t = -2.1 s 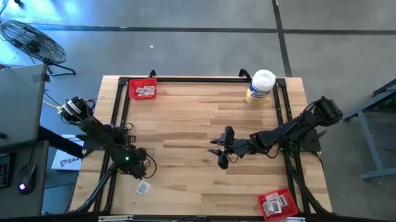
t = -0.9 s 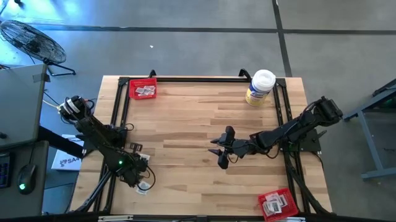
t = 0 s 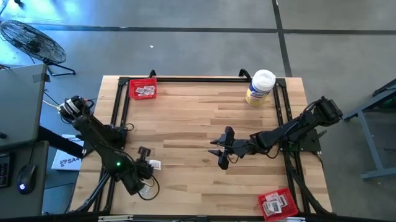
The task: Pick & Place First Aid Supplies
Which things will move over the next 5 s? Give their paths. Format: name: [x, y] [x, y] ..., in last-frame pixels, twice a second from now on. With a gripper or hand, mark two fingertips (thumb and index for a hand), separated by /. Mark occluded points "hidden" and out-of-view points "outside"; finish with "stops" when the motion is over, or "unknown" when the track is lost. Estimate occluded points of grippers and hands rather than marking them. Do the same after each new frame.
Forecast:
small white sachet: [153, 165] [165, 170] [164, 171] [164, 171] hidden hidden hidden hidden hidden [157, 144] hidden
small white printed packet: [155, 165] [168, 169] stops
robot's left gripper: [150, 168]/[150, 168] [160, 167]/[160, 167] [165, 171]/[164, 176] [162, 172]/[161, 178] [154, 179]/[153, 182] [157, 178]/[156, 181] [161, 176]/[160, 181] [160, 175]/[159, 179] [158, 170]/[158, 170] [154, 117]/[154, 117] [150, 86]/[150, 86]

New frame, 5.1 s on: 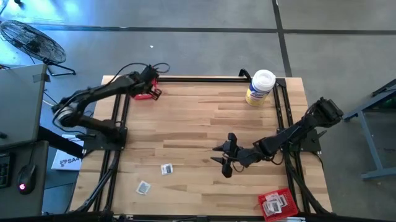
small white printed packet: [166, 169] [166, 169] [166, 169] [166, 169] [166, 169] [166, 169] [168, 168] [173, 167] [183, 167] [188, 166] [189, 166]
robot's left gripper: [147, 85]/[147, 85] [149, 82]/[149, 82] [152, 88]/[156, 90] [171, 140]/[171, 144] [170, 162]/[169, 166] [172, 161]/[171, 167] [172, 161]/[171, 164] [177, 162]/[177, 162] [186, 162]/[186, 163] [187, 165]/[187, 165] [193, 157]/[193, 164]
robot's right gripper: [211, 158]/[212, 150] [214, 165]/[215, 157] [214, 164]/[215, 156] [213, 162]/[215, 154] [212, 159]/[214, 152] [212, 159]/[214, 151] [212, 158]/[214, 151] [205, 164]/[206, 157] [198, 169]/[199, 161] [198, 165]/[199, 157] [198, 165]/[199, 157]

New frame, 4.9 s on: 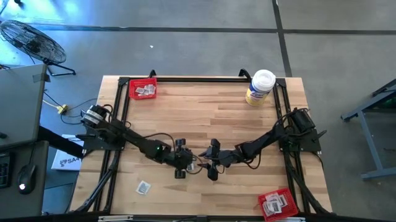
small white printed packet: [189, 166] [189, 166] [191, 165] [193, 163] [192, 163] [193, 163] hidden hidden hidden [268, 202] [267, 202]
robot's left gripper: [192, 157]/[192, 163] [194, 159]/[194, 165] [192, 159]/[192, 159] [198, 154]/[198, 154] [195, 154]/[195, 154] [198, 156]/[198, 156] [196, 152]/[196, 153] [187, 146]/[188, 152] [183, 146]/[184, 152] [181, 148]/[182, 153] [179, 151]/[180, 156]
robot's right gripper: [198, 165]/[199, 157] [198, 166]/[199, 158] [198, 165]/[199, 157] [200, 167]/[201, 159] [194, 168]/[196, 162] [193, 159]/[195, 155] [196, 163]/[196, 163] [208, 178]/[208, 177] [262, 194]/[262, 194] [277, 206]/[277, 204] [279, 208]/[280, 206]

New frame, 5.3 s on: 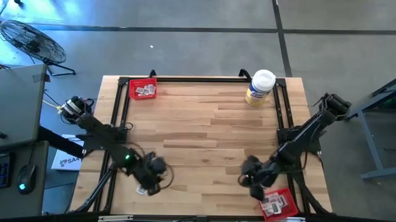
small white printed packet: [144, 187] [144, 187] [154, 181] [162, 176] [162, 176] [163, 175] [165, 174] [180, 172] hidden hidden [274, 204]
robot's left gripper: [164, 174]/[165, 180] [144, 189]/[146, 194] [172, 170]/[173, 175] [170, 159]/[170, 164] [151, 168]/[151, 174] [157, 161]/[159, 166] [159, 159]/[160, 164] [159, 158]/[161, 163] [161, 154]/[163, 159] [163, 152]/[165, 157] [161, 143]/[164, 148]
robot's right gripper: [243, 186]/[243, 185] [216, 170]/[216, 169] [206, 173]/[206, 172] [186, 177]/[186, 176] [167, 182]/[166, 177] [173, 177]/[172, 173] [176, 170]/[175, 169] [185, 168]/[185, 168] [240, 185]/[240, 184] [281, 206]/[281, 206] [271, 198]/[272, 193]

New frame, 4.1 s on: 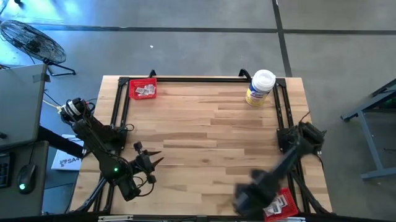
human hand: outside outside outside outside outside outside outside outside outside [18, 205]/[6, 190] [26, 198]/[19, 184]
robot's left gripper: [162, 152]/[164, 158] [162, 152]/[165, 157] [163, 140]/[166, 144] [186, 135]/[187, 140] [177, 109]/[178, 114] [166, 108]/[168, 112] [163, 112]/[165, 116] [160, 113]/[160, 114] [156, 112]/[156, 113] stops
robot's right gripper: [255, 194]/[255, 194] [279, 206]/[279, 205] [260, 192]/[260, 187] [230, 162]/[230, 162] [246, 127]/[246, 127] [252, 125]/[252, 125] [249, 127]/[249, 126] stops

